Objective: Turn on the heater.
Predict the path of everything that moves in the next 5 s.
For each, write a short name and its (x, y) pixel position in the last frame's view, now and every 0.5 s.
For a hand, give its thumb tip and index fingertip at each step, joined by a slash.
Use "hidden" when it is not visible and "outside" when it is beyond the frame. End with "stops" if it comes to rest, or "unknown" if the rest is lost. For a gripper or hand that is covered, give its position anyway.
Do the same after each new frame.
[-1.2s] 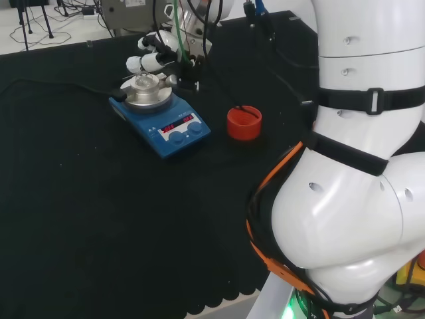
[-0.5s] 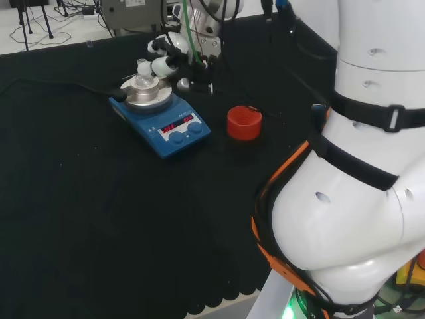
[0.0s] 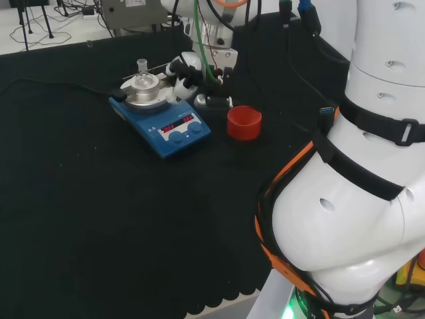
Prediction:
five-fingered robot hand: (189, 100)/(171, 99) (205, 113)/(183, 115) (212, 119)/(192, 126) (213, 119)/(196, 133) (210, 120)/(192, 138) (205, 122)/(187, 141) (201, 124)/(184, 143) (203, 125)/(186, 144) stops

